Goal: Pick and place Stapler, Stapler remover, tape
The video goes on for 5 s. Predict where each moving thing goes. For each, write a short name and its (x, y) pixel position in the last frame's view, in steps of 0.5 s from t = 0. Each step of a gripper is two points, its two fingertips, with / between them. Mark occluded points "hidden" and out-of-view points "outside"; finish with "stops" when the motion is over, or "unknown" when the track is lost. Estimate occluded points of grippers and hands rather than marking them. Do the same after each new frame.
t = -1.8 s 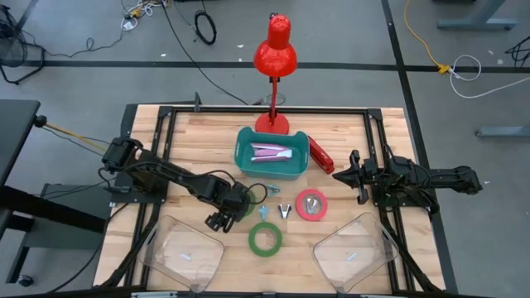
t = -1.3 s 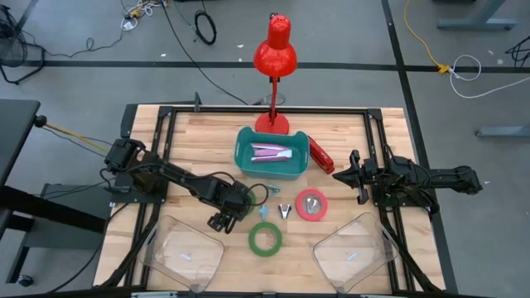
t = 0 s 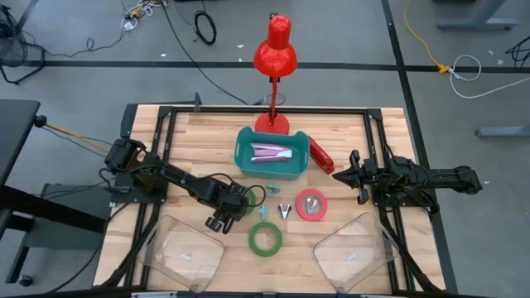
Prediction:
green tape roll: (240, 201) (239, 201) (237, 200) (235, 194) (224, 198) (206, 210) (194, 223) (190, 237) (186, 250) (182, 248) (179, 248)
robot's left gripper: (235, 207)/(230, 215) (234, 208)/(230, 214) (231, 208)/(228, 213) (229, 204)/(226, 209) (222, 210)/(218, 215) (201, 219)/(197, 224) (176, 234)/(170, 238) (174, 247)/(168, 252) (177, 259)/(172, 265) (172, 257)/(167, 262) (169, 254)/(163, 259)

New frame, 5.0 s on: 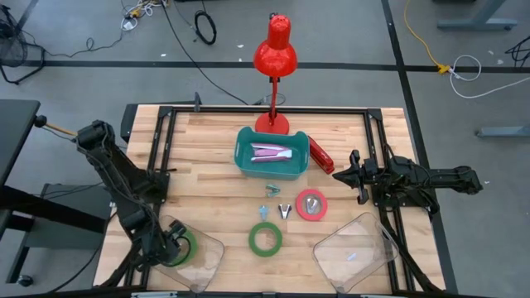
robot's left gripper: (169, 254)/(163, 259) (168, 253)/(163, 258) (168, 253)/(155, 265) (172, 245)/(160, 254) (202, 219)/(192, 230) (233, 200)/(227, 214) (240, 203)/(236, 216) (245, 206)/(241, 218) (251, 206)/(244, 216) (257, 205)/(250, 215) (255, 205)/(250, 216)

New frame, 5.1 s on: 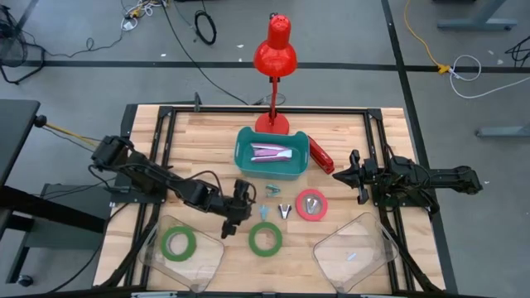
robot's left gripper: (255, 203)/(251, 215) (253, 204)/(253, 217) (250, 208)/(256, 215) (250, 205)/(258, 210) (254, 208)/(261, 212) (259, 216)/(262, 225) (262, 236)/(254, 244) (257, 232)/(248, 238) (251, 226)/(242, 227) (252, 229)/(244, 228) (260, 232)/(252, 232)

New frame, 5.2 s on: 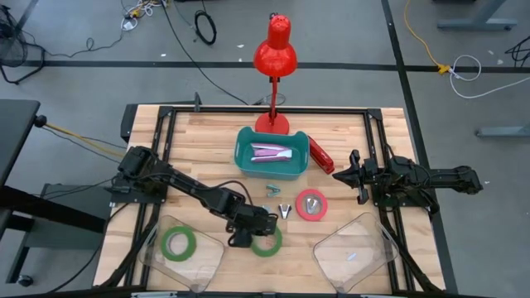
robot's left gripper: (266, 235)/(259, 235) (276, 222)/(270, 230) (266, 210)/(269, 228) (251, 218)/(260, 231) (246, 220)/(258, 232) (248, 222)/(260, 235) (249, 223)/(260, 235) (249, 225)/(259, 236) (252, 227)/(258, 234) (253, 228)/(257, 233) (258, 228)/(262, 233)

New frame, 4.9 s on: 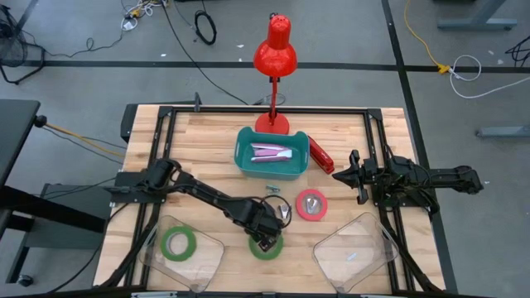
green tape roll: (266, 243) (268, 233) (259, 232) (239, 228) (211, 240) (191, 263) (191, 259) (193, 260) (198, 262) stops
robot's left gripper: (256, 229)/(260, 233) (261, 217)/(263, 222) (253, 215)/(255, 220) (231, 211)/(233, 216) (207, 221)/(208, 227) (195, 246)/(193, 251) (199, 240)/(197, 246) (198, 244)/(196, 250) (202, 241)/(198, 252) (198, 237)/(194, 253) (202, 220)/(197, 236)

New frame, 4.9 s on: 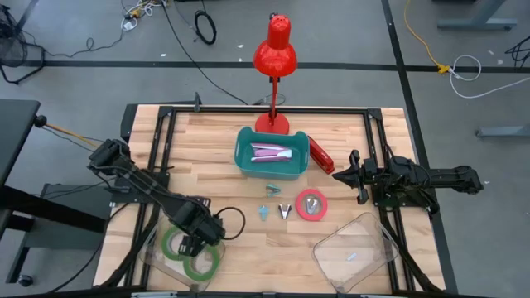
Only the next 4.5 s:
robot's left gripper: (201, 224)/(196, 239) (216, 206)/(212, 221) (242, 202)/(240, 218) (252, 207)/(250, 222) (253, 209)/(253, 223) (253, 208)/(254, 221) (253, 210)/(252, 224) (250, 213)/(256, 219) (254, 209)/(262, 213) (254, 210)/(263, 213)

